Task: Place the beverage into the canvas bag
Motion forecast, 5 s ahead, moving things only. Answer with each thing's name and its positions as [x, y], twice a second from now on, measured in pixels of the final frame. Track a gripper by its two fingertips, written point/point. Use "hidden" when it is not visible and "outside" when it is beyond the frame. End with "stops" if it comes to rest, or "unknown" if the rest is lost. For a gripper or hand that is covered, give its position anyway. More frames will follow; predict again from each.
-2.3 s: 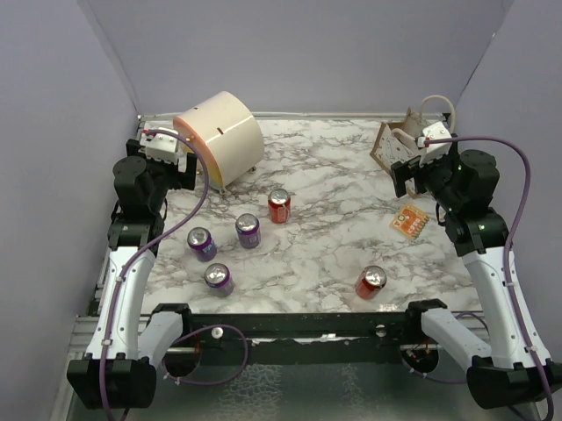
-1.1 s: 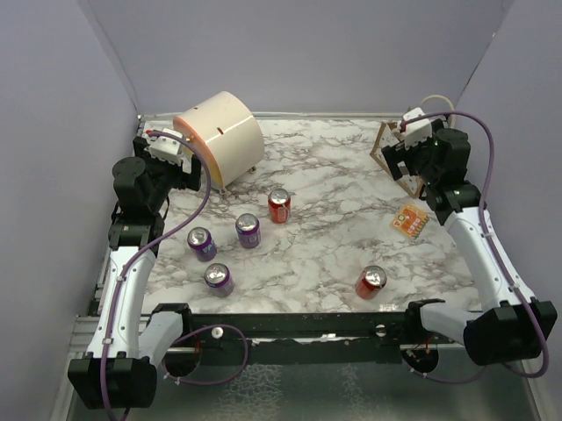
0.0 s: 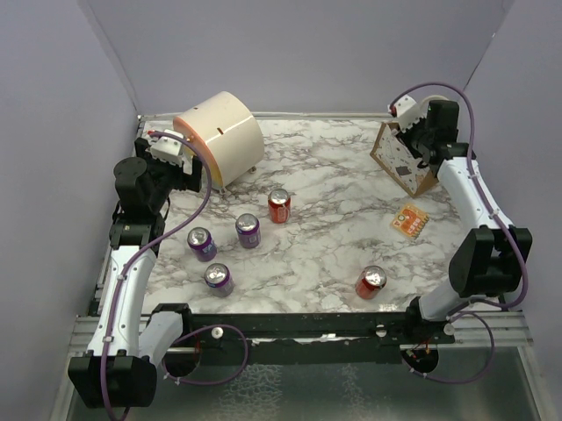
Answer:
brown canvas bag: [411, 155] [391, 170] [369, 188] [348, 203] [335, 212] [331, 215] stops
red soda can: [371, 282] [371, 282] [371, 282] [371, 282] [371, 282] [371, 282] [371, 282] [371, 282] [371, 280] [366, 264] [352, 212]
small orange notebook: [409, 221] [406, 228] [403, 235] [400, 241] stops
robot's left gripper: [166, 149]/[201, 161] [170, 150]/[204, 163] [172, 151]/[206, 165] [175, 156]/[208, 169] [177, 157]/[209, 171] [177, 157]/[209, 171] [177, 157]/[209, 171] [177, 157]/[209, 171] [178, 160]/[210, 175] [179, 161]/[210, 175] [223, 159]/[245, 183]
robot's right gripper: [410, 142]/[412, 140] [384, 153]/[386, 152] [345, 187]/[346, 186] [332, 194]/[334, 193] [312, 195]/[315, 193] [312, 205]/[329, 182] [356, 257]/[364, 221] [371, 291]/[375, 258] [373, 292]/[374, 266] [371, 284]/[372, 261] [358, 220]/[366, 194]

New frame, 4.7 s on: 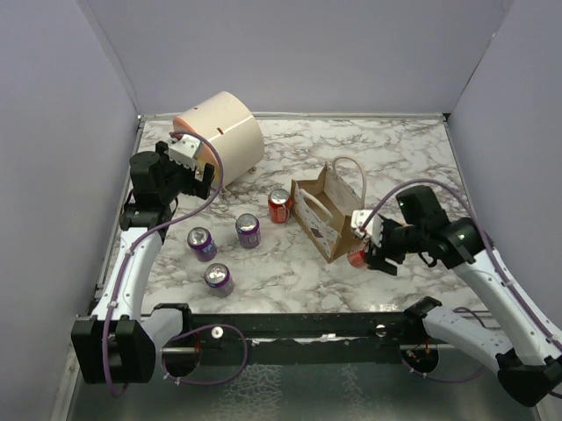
brown canvas bag: [331, 215] [331, 215] [332, 215] [333, 217] [332, 227] [329, 228] stops
red soda can: [364, 255] [347, 200] [332, 192] [349, 210] [341, 225] [333, 201] [324, 193] [313, 195] [311, 202] [310, 207] [311, 208]
robot's left gripper: [184, 159]/[214, 174] [240, 165]/[258, 192] [297, 173]/[301, 201] [310, 184]/[311, 190] [315, 191]/[315, 192] [310, 204]/[310, 205] [308, 209]/[308, 209] [307, 210]/[307, 211] [306, 216]/[305, 217] stops
robot's right gripper: [368, 264]/[371, 240] [344, 206]/[354, 182] [331, 199]/[344, 180] [349, 217]/[362, 198] [343, 234]/[351, 214] [333, 206]/[346, 190] [323, 201]/[337, 187] [312, 206]/[326, 192] [308, 211]/[322, 198] [304, 215]/[318, 203] [303, 216]/[319, 202]

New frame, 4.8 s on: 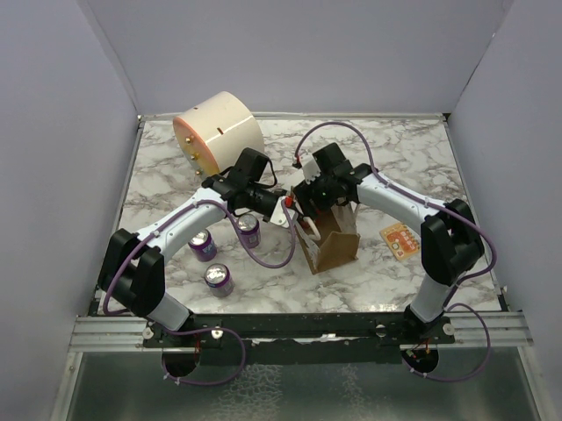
red soda can: hidden hidden hidden [279, 205] [279, 205] [279, 205] [279, 205] [279, 205] [275, 202] [285, 196] [319, 185]
robot's left gripper: [305, 219]/[305, 220] [305, 219]/[304, 220] [304, 218]/[304, 220] [302, 213]/[300, 219] [275, 184]/[270, 220] [206, 176]/[223, 206] [192, 174]/[214, 201] [194, 175]/[215, 203] [198, 177]/[219, 203] [201, 167]/[223, 192] [235, 160]/[249, 187]
robot's right gripper: [303, 215]/[318, 203] [301, 211]/[318, 194] [303, 194]/[322, 176] [307, 164]/[328, 141] [292, 170]/[308, 140] [267, 195]/[276, 164] [268, 209]/[274, 179] [274, 216]/[278, 189] [274, 212]/[277, 192] [268, 180]/[275, 157] [303, 167]/[315, 142]

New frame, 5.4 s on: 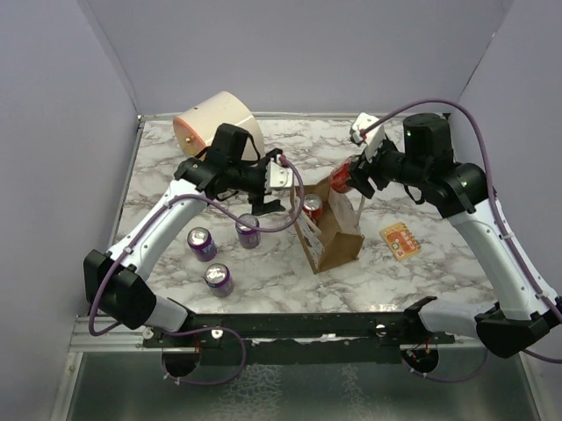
red soda can: [346, 175] [338, 206] [333, 213] [329, 220] [324, 226] [320, 228] stops
robot's left gripper: [287, 177]/[285, 209] [317, 217]/[307, 238] [299, 237]/[297, 240] [293, 245]/[292, 247] [291, 248]/[289, 250] [292, 248]/[290, 250] [291, 249]/[289, 251] [291, 249]/[289, 251] [291, 248]/[289, 250] [290, 248]/[289, 250] [294, 243]/[290, 247]
robot's right gripper: [346, 179]/[360, 157] [340, 207]/[349, 186] [331, 214]/[338, 193] [329, 224]/[337, 204] [321, 224]/[331, 205] [318, 228]/[328, 210] [316, 229]/[327, 212] [313, 228]/[324, 212] [305, 231]/[319, 210] [304, 227]/[319, 205] [307, 199]/[324, 171]

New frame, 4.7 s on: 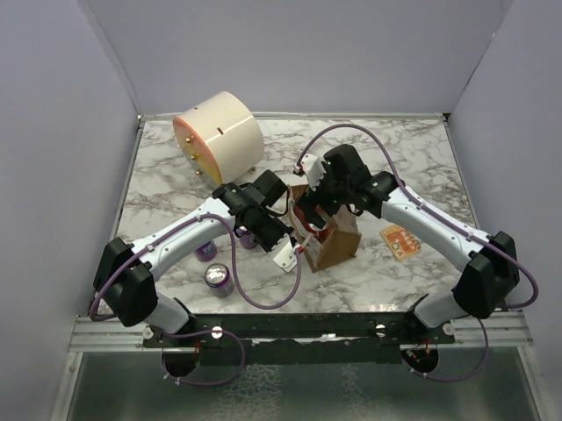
purple soda can: [248, 231] [248, 231] [248, 231] [248, 231] [248, 231] [248, 231] [247, 230] [247, 229] [249, 219] [264, 195] [314, 168]
robot's left gripper: [290, 248]/[289, 250] [302, 232]/[290, 248] [275, 188]/[270, 222] [184, 149]/[211, 173] [147, 144]/[182, 155] [151, 146]/[186, 157] [152, 145]/[187, 156] [151, 146]/[186, 156] [148, 145]/[183, 153] [172, 133]/[203, 146] [246, 160]/[256, 188]
robot's right gripper: [305, 219]/[320, 195] [306, 178]/[324, 149] [299, 168]/[317, 132] [273, 183]/[282, 146] [248, 229]/[249, 197] [251, 238]/[252, 207] [245, 239]/[246, 216] [244, 241]/[245, 221] [243, 223]/[244, 199] [264, 208]/[266, 179] [319, 172]/[330, 145]

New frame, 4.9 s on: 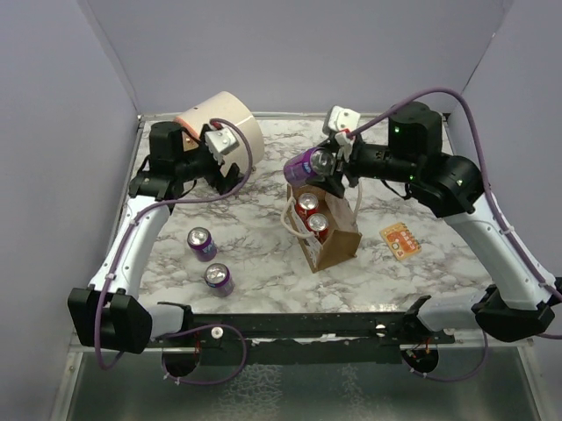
purple soda can: [308, 167] [331, 172] [327, 183] [329, 190] [331, 195] [329, 199] [328, 202] [328, 204] stops
robot's left gripper: [229, 150]/[246, 175] [281, 193]/[276, 225] [299, 226]/[294, 239] [296, 234]/[295, 237] stops
robot's right gripper: [306, 178]/[315, 149] [329, 180]/[341, 157] [325, 188]/[336, 167] [326, 196]/[337, 176] [326, 197]/[338, 179] [324, 199]/[336, 179] [321, 200]/[331, 180] [322, 201]/[332, 181] [321, 208]/[331, 189] [321, 209]/[334, 191] [324, 206]/[338, 191]

